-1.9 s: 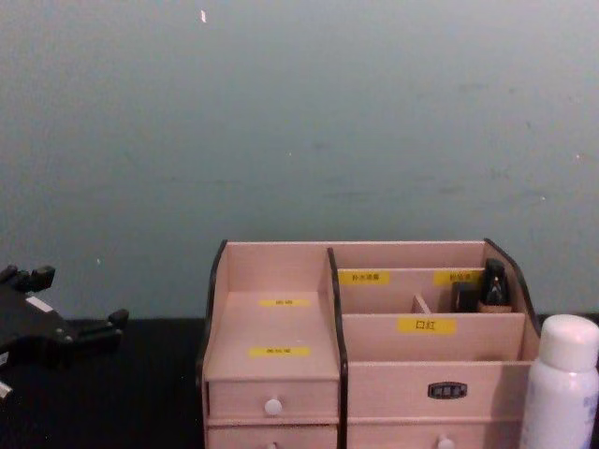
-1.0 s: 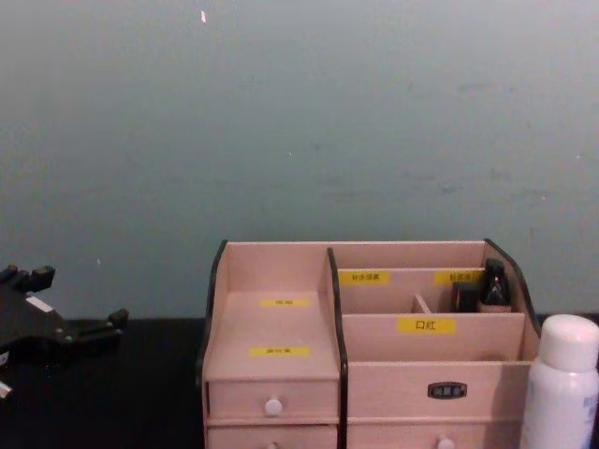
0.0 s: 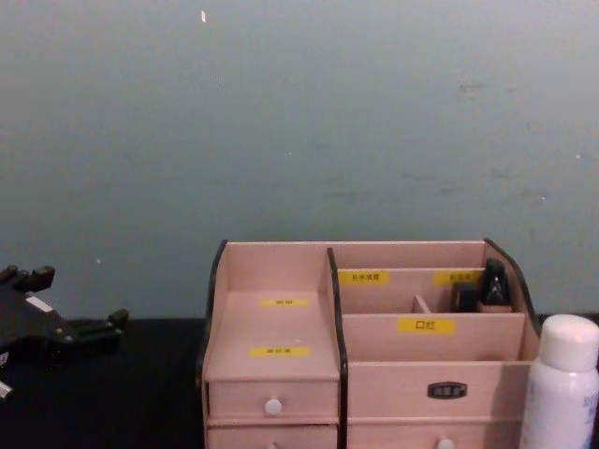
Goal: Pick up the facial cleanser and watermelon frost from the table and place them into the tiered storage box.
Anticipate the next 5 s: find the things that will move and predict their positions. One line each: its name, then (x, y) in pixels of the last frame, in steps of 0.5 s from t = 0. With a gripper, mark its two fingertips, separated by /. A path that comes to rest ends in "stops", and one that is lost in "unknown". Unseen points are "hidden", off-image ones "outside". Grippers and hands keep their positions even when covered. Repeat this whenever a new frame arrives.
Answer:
right gripper: outside outside (597, 360)/(587, 313) outside outside (584, 422)/(590, 372) (547, 396)/(565, 351) (525, 388)/(550, 345) (521, 396)/(547, 353) (520, 401)/(546, 360) (522, 399)/(547, 366)

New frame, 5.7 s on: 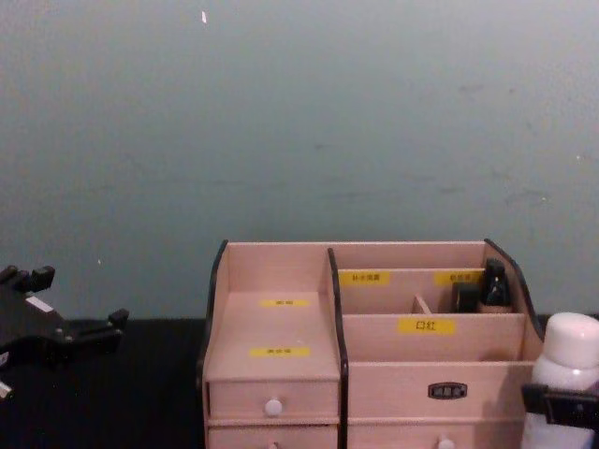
white spray bottle: (563, 416) (563, 414) (563, 412) (562, 330) (524, 251) (475, 226) (433, 219) (422, 227) (411, 235) (402, 248) (397, 267)
right gripper: (526, 398)/(548, 375) (527, 395)/(548, 373) (528, 393)/(549, 370) (531, 309)/(555, 292) (493, 231)/(519, 219) (446, 208)/(469, 197) (405, 201)/(426, 191) (394, 209)/(415, 200) (384, 217)/(404, 208) (375, 231)/(394, 221) (369, 252)/(387, 241)

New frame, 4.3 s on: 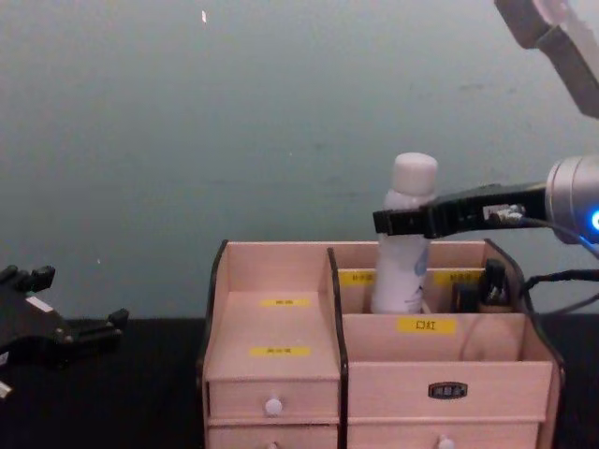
white spray bottle: (404, 239) (399, 260) (395, 275) (395, 280) (392, 283) stops
right gripper: (377, 222)/(397, 212) (371, 244)/(390, 234) (366, 260)/(385, 249) (366, 266)/(385, 254) (359, 269)/(397, 248) (358, 269)/(402, 245) (390, 266)/(441, 240) (445, 310)/(481, 268) (519, 379)/(551, 349) (548, 426)/(590, 413) (549, 447)/(587, 436)

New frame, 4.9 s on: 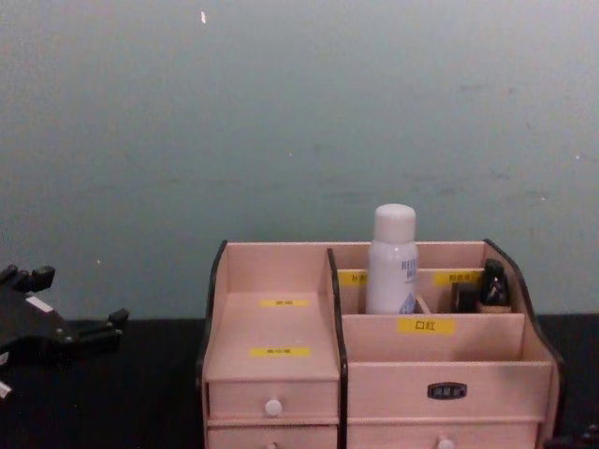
right gripper: (548, 446)/(587, 434) (554, 447)/(586, 443) outside outside outside outside outside outside outside outside (381, 281)/(418, 250)

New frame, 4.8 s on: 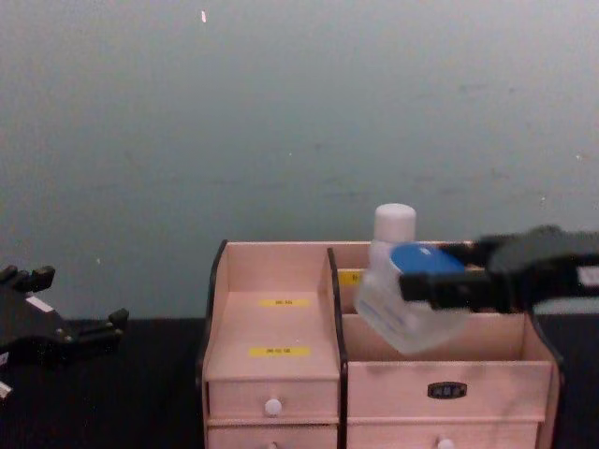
clear jar with blue lid: (413, 298) (363, 285) (313, 271) (283, 272) (282, 294) (279, 301) stops
right gripper: (402, 286)/(440, 254) (349, 273)/(386, 244) (295, 259)/(332, 234) (262, 260)/(299, 237) (261, 283)/(296, 258) (258, 287)/(302, 258) (256, 288)/(307, 254) (257, 264)/(311, 233) (327, 266)/(380, 231) (433, 272)/(487, 236) (544, 268)/(597, 243)

